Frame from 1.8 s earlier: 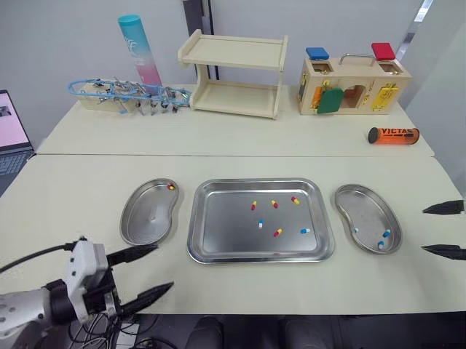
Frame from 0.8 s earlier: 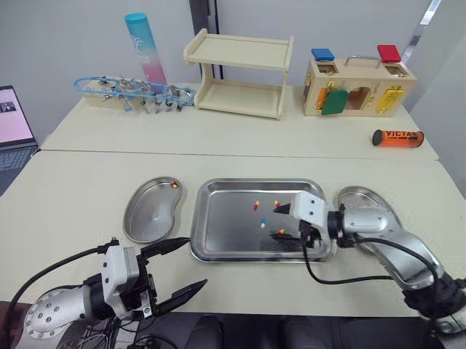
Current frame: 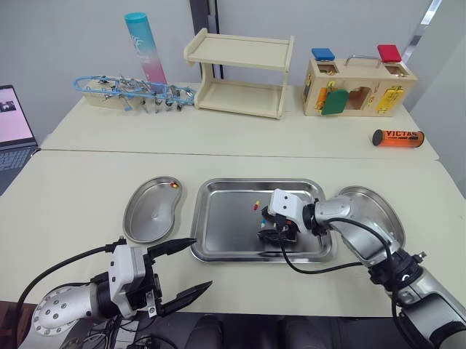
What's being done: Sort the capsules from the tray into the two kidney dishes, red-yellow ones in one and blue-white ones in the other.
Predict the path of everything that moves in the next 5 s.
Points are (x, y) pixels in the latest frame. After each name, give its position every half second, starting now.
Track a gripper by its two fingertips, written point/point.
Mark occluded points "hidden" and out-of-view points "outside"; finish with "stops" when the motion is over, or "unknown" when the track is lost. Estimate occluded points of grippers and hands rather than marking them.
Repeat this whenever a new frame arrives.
blue-white capsule: (263, 223) (262, 220) (275, 215) (341, 208) (382, 227) (371, 244) stops
left gripper: (197, 240)/(213, 281) (199, 238)/(214, 279) (204, 234)/(219, 276) (223, 226)/(235, 271) (235, 226)/(246, 273) (219, 217)/(232, 260) (139, 195)/(163, 220) (90, 215)/(118, 234) (56, 230)/(87, 244) (83, 222)/(112, 238) (133, 212)/(160, 228)
right gripper: (261, 212)/(256, 233) (259, 212)/(256, 226) (270, 210)/(270, 218) (338, 204)/(336, 210) (387, 217)/(380, 226) (396, 210)/(379, 233) (404, 207)/(392, 239) (422, 208)/(414, 240) (431, 209)/(425, 241) (397, 209)/(393, 242) (366, 210)/(362, 244)

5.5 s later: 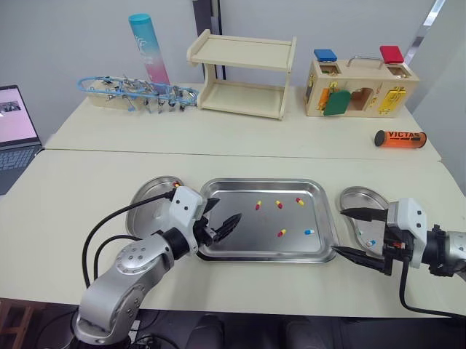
red-yellow capsule: (258, 206) (258, 206) (258, 206) (259, 206) (254, 201) (231, 193) (161, 187) (153, 209) stops
left gripper: (220, 198)/(242, 214) (237, 198)/(260, 208) (246, 199)/(263, 207) (252, 201)/(266, 207) (250, 198)/(259, 202) (229, 192)/(234, 194) (157, 185)/(163, 186) (139, 197)/(154, 195) (132, 195)/(167, 196) (142, 222)/(174, 236) (107, 230)/(140, 245)
right gripper: (339, 212)/(331, 246) (336, 215)/(326, 250) (333, 215)/(322, 250) (329, 216)/(318, 251) (326, 213)/(315, 248) (318, 208)/(308, 244) (290, 198)/(289, 240) (282, 201)/(284, 242) (285, 205)/(287, 246) (302, 199)/(302, 238) (342, 202)/(340, 239)

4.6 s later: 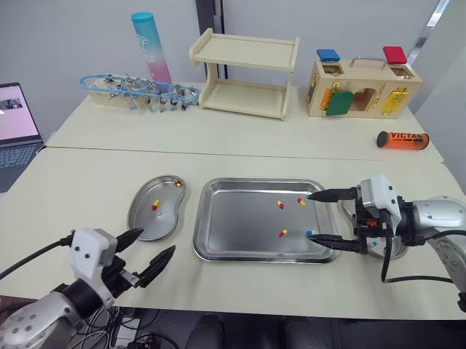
red-yellow capsule: (283, 233) (281, 233) (280, 233) (279, 233) (280, 233) (280, 233) (281, 233) (282, 233) (282, 233) (282, 233) (271, 203)
left gripper: (144, 229)/(175, 246) (98, 230)/(131, 244) (52, 231)/(86, 243) (37, 227)/(71, 240) (99, 206)/(123, 229) (168, 200)/(186, 226) (219, 209)/(234, 232) (270, 218)/(282, 237) (283, 224)/(290, 237) (286, 230)/(289, 235) (273, 200)/(275, 204)
right gripper: (307, 197)/(305, 236) (351, 203)/(348, 239) (396, 210)/(391, 242) (414, 214)/(408, 245) (392, 209)/(390, 244) (370, 210)/(369, 248) (356, 218)/(354, 257) (342, 226)/(340, 267) (339, 226)/(336, 267) (338, 223)/(334, 264) (331, 220)/(329, 262)

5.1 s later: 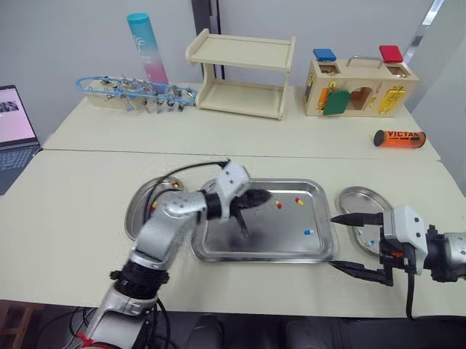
red-yellow capsule: (153, 207) (156, 205) hidden (172, 209) (171, 209) (168, 210) (168, 210) (170, 209) hidden hidden (171, 209)
red-yellow capsule: (268, 195) (159, 184) (144, 196) (141, 199) (141, 199) (140, 200) (140, 200) (143, 198) stops
left gripper: (270, 193)/(272, 196) (160, 182)/(162, 185) (147, 182)/(166, 192) (75, 189)/(104, 197) (27, 226)/(66, 230) (21, 241)/(60, 246) (28, 241)/(66, 247) (103, 199)/(130, 219) (210, 191)/(225, 219) (257, 190)/(272, 211) (276, 193)/(285, 207)
right gripper: (330, 220)/(328, 262) (296, 198)/(293, 243) (294, 197)/(291, 237) (334, 191)/(327, 226) (408, 216)/(395, 247) (436, 228)/(421, 256) (436, 228)/(422, 256) (407, 216)/(398, 249) (350, 204)/(342, 242) (341, 211)/(331, 247) (338, 218)/(328, 253)

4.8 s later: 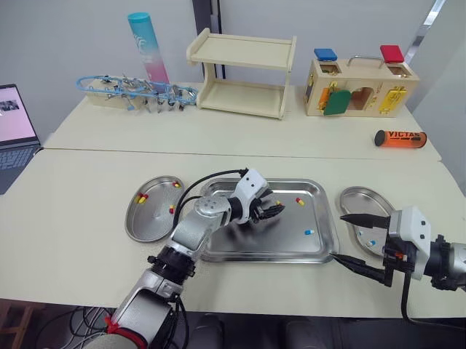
red-yellow capsule: (279, 204) (280, 204) (280, 205) (242, 179) (181, 180) (155, 199) (157, 205) stops
left gripper: (273, 191)/(285, 207) (280, 197)/(286, 207) (284, 202)/(286, 207) (245, 176)/(247, 179) (183, 176)/(186, 179) (146, 187)/(159, 192) (108, 198)/(133, 205) (55, 216)/(89, 223) (47, 219)/(76, 225) (70, 213)/(85, 216) (92, 207)/(95, 208)
right gripper: (339, 217)/(329, 253) (337, 218)/(327, 254) (334, 218)/(323, 254) (325, 209)/(316, 247) (306, 200)/(301, 241) (293, 197)/(292, 240) (320, 199)/(315, 238) (366, 200)/(356, 234) (392, 206)/(379, 237) (405, 214)/(391, 244) (419, 222)/(403, 251)

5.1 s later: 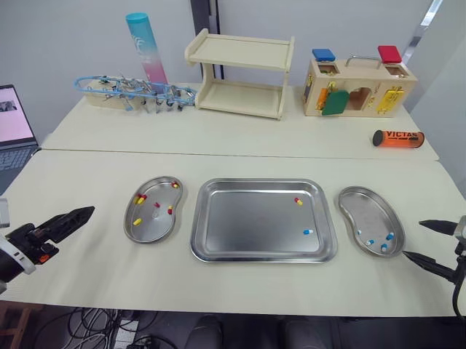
blue-white capsule: (308, 232) (308, 232) (308, 232) (308, 232) (308, 232) (308, 232) (308, 232) (309, 228) (327, 218) (362, 230) (365, 227)
left gripper: (92, 207)/(95, 208) (57, 214)/(78, 211) (44, 208)/(48, 211) (102, 209)/(115, 227) (154, 213)/(172, 245) (198, 225)/(208, 269) (229, 233)/(234, 284) (233, 232)/(238, 283) (238, 228)/(244, 280) (237, 218)/(242, 269) (134, 209)/(155, 241)
right gripper: (418, 222)/(402, 252) (417, 221)/(401, 251) (415, 218)/(399, 247) (401, 203)/(386, 233) (376, 198)/(365, 227) (333, 214)/(329, 238) (304, 226)/(305, 242) (306, 225)/(306, 230) (326, 212)/(326, 218) (377, 212)/(373, 220) (395, 205)/(387, 227)

